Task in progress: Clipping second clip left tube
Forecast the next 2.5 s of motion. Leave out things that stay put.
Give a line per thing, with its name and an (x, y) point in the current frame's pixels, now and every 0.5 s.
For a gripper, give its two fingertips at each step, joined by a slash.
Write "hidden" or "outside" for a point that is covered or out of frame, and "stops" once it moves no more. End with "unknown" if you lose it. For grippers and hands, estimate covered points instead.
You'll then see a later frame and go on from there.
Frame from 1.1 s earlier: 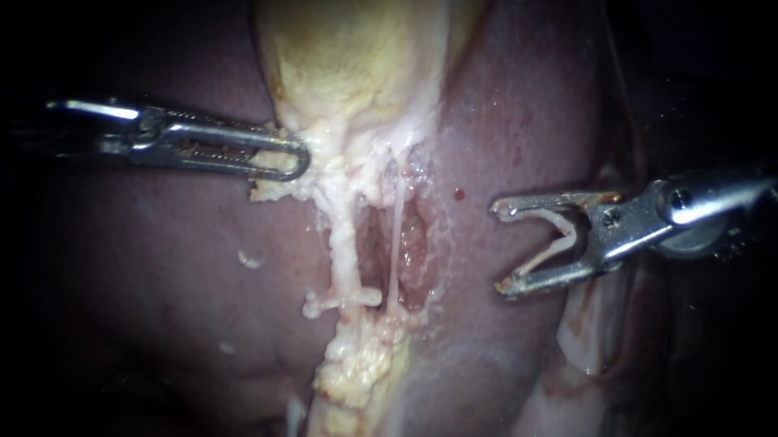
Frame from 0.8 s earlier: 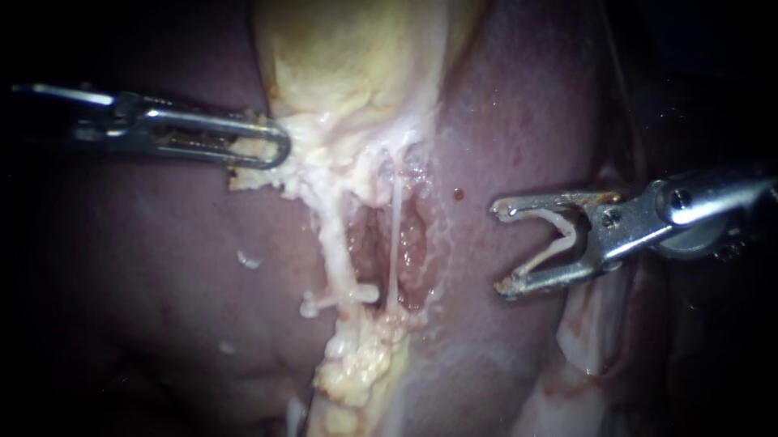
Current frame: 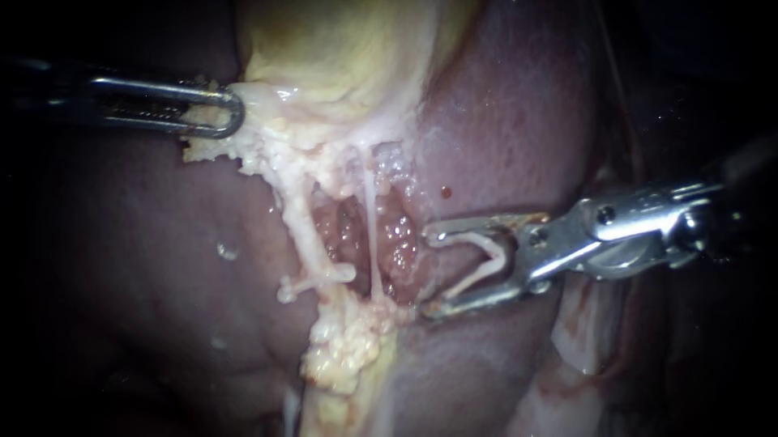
white surgical clip: (472, 263) (406, 273) (395, 271) (351, 275) (322, 294) (309, 319)
thick white tissue tube: (309, 242) (309, 242) (309, 242) (307, 242) (302, 249) (297, 261)
right gripper: (424, 233)/(422, 312) (365, 250)/(361, 316) (355, 249)/(356, 312) (312, 256)/(313, 316) (278, 274)/(283, 337) (260, 304)/(268, 355)

